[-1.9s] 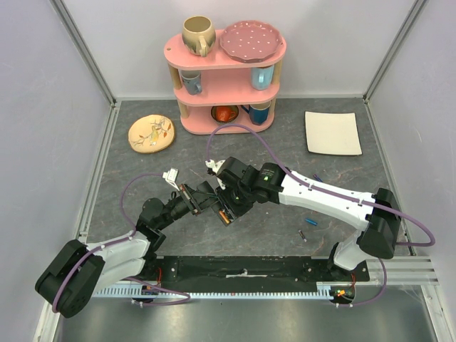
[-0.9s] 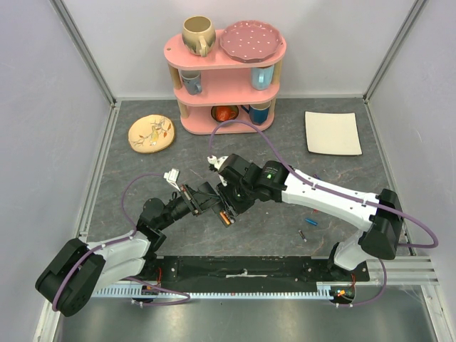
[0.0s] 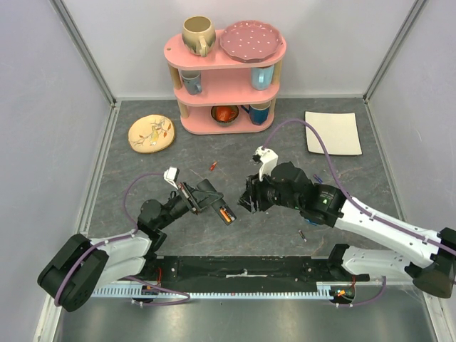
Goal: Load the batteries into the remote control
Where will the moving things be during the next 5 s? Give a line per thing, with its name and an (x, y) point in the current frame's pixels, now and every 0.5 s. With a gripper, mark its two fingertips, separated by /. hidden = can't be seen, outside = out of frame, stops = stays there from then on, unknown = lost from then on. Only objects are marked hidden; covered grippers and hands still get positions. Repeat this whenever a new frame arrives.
robot's right gripper: (237, 201)/(247, 195) (230, 208)/(239, 201) (229, 217)/(235, 211) (229, 218)/(234, 213) (228, 217)/(231, 214) (227, 216)/(229, 214) (227, 215)/(229, 214) (226, 216)/(227, 215) (224, 216)/(228, 214) (223, 214)/(227, 210) (222, 218)/(226, 214)

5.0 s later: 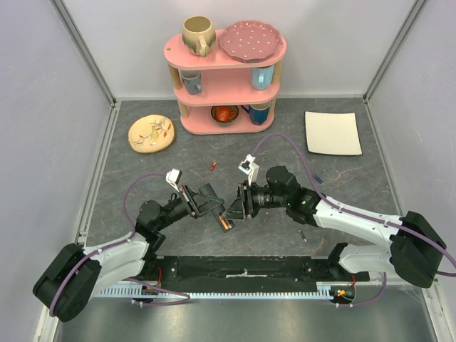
black battery cover: hidden hidden hidden hidden (279, 194) (279, 194) (279, 194) (279, 194) (279, 196) (277, 197) (273, 206)
robot's right gripper: (222, 217)/(226, 214) (221, 219)/(224, 217) (221, 219)/(225, 217) (222, 219)/(226, 216) (227, 202)/(235, 195) (272, 189)/(288, 186) (273, 194)/(288, 191) (272, 195)/(284, 192) (274, 194)/(282, 193) (274, 193)/(282, 191) (268, 213)/(276, 210)

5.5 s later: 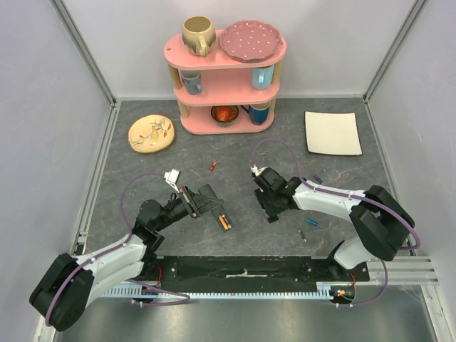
black remote control: (216, 207) (216, 207) (216, 207) (219, 203) (223, 199) (228, 198) stops
orange battery: (226, 222) (226, 222) (226, 222) (229, 216) (233, 211) (238, 210) hidden hidden hidden hidden hidden
black battery cover: (270, 215) (270, 216) (269, 217) (265, 203) (260, 193) (249, 204) (244, 207) (242, 208) stops
robot's left gripper: (222, 200)/(223, 200) (223, 200)/(223, 200) (223, 200)/(223, 200) (223, 201)/(224, 201) (230, 190)/(230, 190) (234, 191)/(234, 190) stops
robot's right gripper: (266, 214)/(274, 210) (264, 218)/(275, 212) (266, 219)/(275, 214) (267, 212)/(275, 208) (259, 191)/(267, 186) (247, 205)/(255, 198) (241, 209)/(248, 203) stops

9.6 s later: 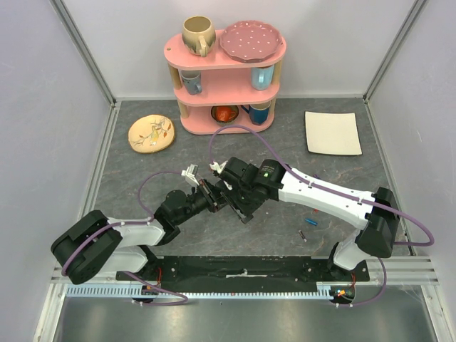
black remote control: (233, 201) (235, 200) (236, 199) (237, 199) (238, 198) (239, 198) (239, 199) (235, 196) (213, 186) (192, 181) (183, 179)
robot's left gripper: (240, 194)/(240, 193) (242, 193)/(242, 192) (243, 192)/(243, 192) (243, 192)/(244, 192) (244, 191)/(244, 190) (244, 191)/(244, 191) (245, 193)/(245, 192) (241, 189)/(242, 189) (217, 175)/(219, 174) (186, 176)/(188, 176) (180, 174)/(182, 175)
robot's right gripper: (241, 215)/(248, 209) (243, 214)/(250, 208) (243, 213)/(251, 206) (244, 212)/(251, 206) (245, 211)/(252, 205) (244, 209)/(252, 203) (241, 208)/(252, 200) (243, 202)/(254, 193) (256, 198)/(272, 188) (255, 202)/(269, 192) (259, 204)/(273, 194)

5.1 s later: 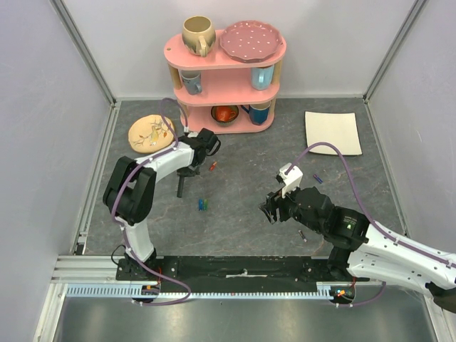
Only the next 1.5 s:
robot's left gripper: (180, 175)/(181, 175) (180, 174)/(184, 174) (180, 176)/(190, 177) (188, 169)/(204, 169)

